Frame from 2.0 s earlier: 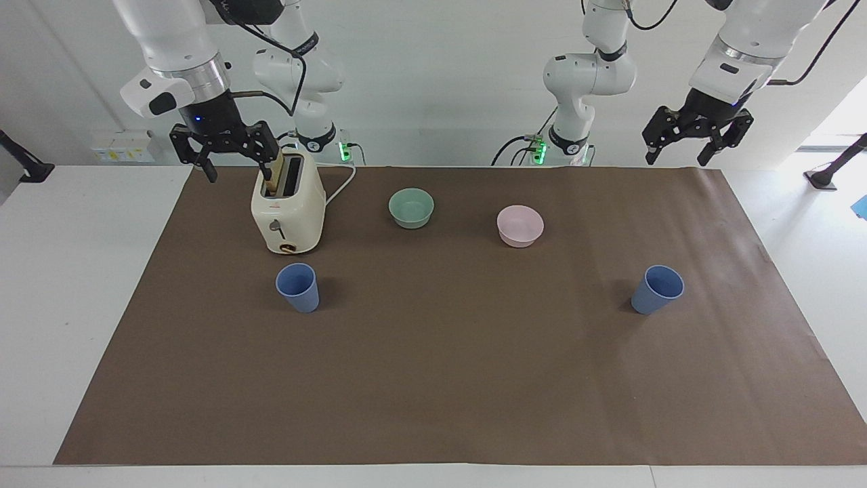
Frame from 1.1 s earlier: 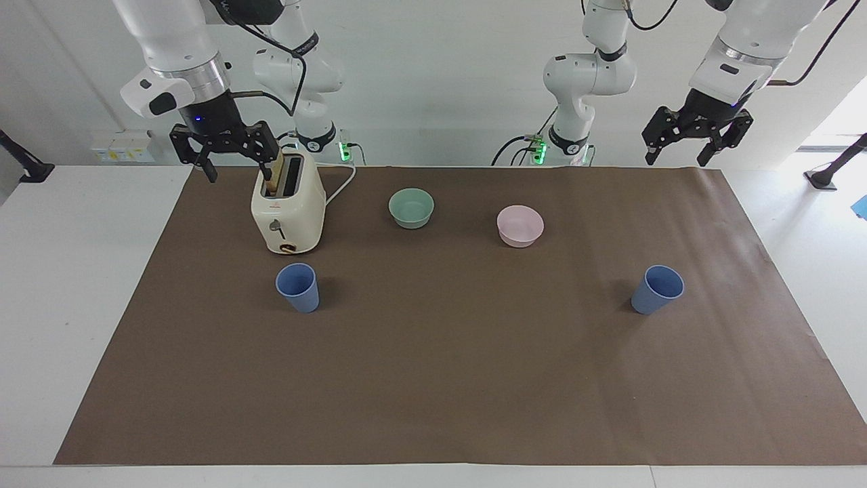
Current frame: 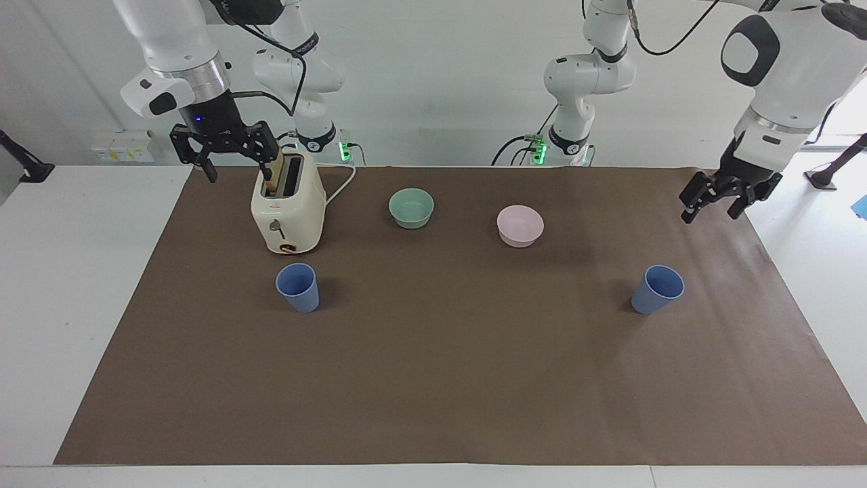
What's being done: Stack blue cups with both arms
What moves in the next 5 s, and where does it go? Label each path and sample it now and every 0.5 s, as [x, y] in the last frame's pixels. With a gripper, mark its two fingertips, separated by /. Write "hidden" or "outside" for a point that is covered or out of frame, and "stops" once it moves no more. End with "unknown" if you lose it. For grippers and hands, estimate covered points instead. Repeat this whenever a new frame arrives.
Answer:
blue cup: [657, 290] [657, 290] [657, 290] [659, 291] [666, 297] [620, 281] [522, 271] [484, 285] [470, 290] stops
robot's left gripper: [689, 220]/[733, 216] [692, 268]/[729, 261] [675, 285]/[710, 278] [675, 289]/[690, 285] [685, 291]/[687, 291] [643, 274]/[645, 274] [541, 265]/[543, 264] [492, 283]/[494, 283] [483, 286]/[485, 286] [479, 287]/[487, 285] [486, 283]/[523, 276]

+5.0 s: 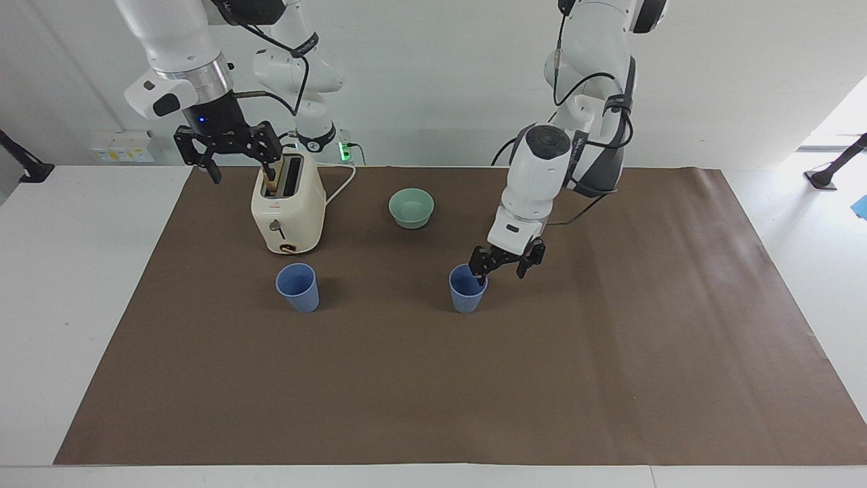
blue cup: [298, 287] [298, 287] [298, 287] [298, 287] [298, 287] [301, 286] [301, 285] [307, 272] [360, 261] [417, 255] [462, 241]
robot's left gripper: [482, 284]/[517, 278] [569, 255]/[610, 251] [631, 248]/[674, 247] [656, 197]/[704, 198] [659, 167]/[708, 170] stops
robot's right gripper: [220, 181]/[270, 178] [251, 234]/[299, 229] [287, 273]/[330, 267] [308, 278]/[348, 271] [304, 277]/[342, 271] [313, 277]/[335, 274] [315, 277]/[319, 277] [323, 261]/[325, 261] [378, 254]/[381, 253] [433, 243]/[436, 242] [479, 225]/[481, 225]

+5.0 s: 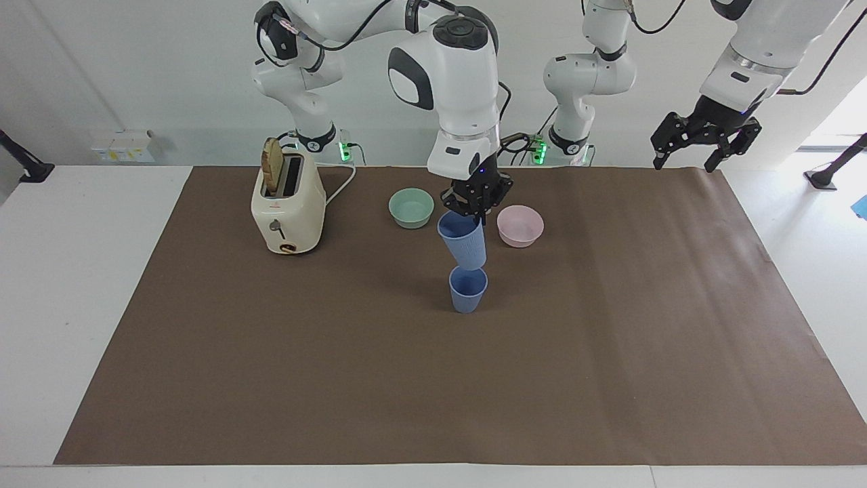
blue cup: [462, 240] [469, 258] [467, 262] [464, 264] [461, 265] [461, 270] [461, 275] [469, 283] stops
robot's right gripper: [477, 225]/[480, 224] [483, 244]/[486, 243] [480, 249]/[483, 248] [478, 250]/[481, 249] [475, 252]/[477, 251] [474, 259]/[476, 258] [475, 266]/[478, 265] [468, 269]/[483, 264] [441, 276]/[478, 266] [366, 255]/[414, 251] [305, 219]/[356, 218]

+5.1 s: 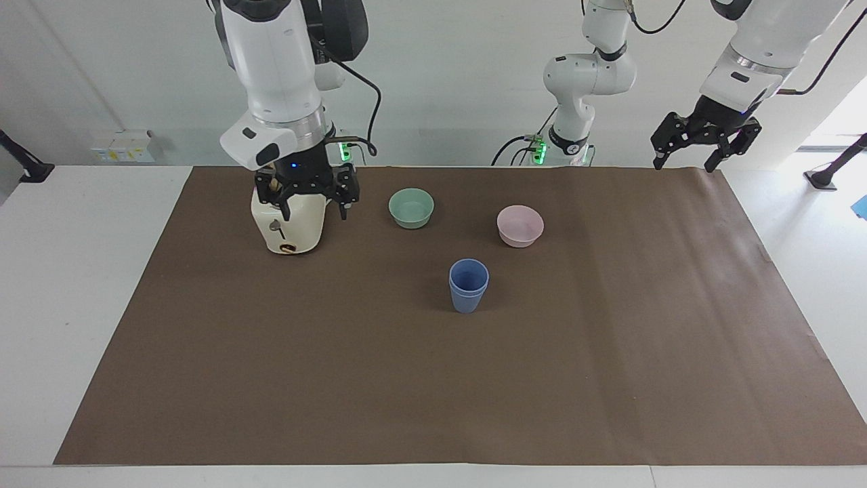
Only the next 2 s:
robot's right gripper: [291, 218]/[343, 217] [220, 199]/[275, 199] [196, 202]/[250, 203] [206, 203]/[259, 204] [215, 203]/[266, 202]

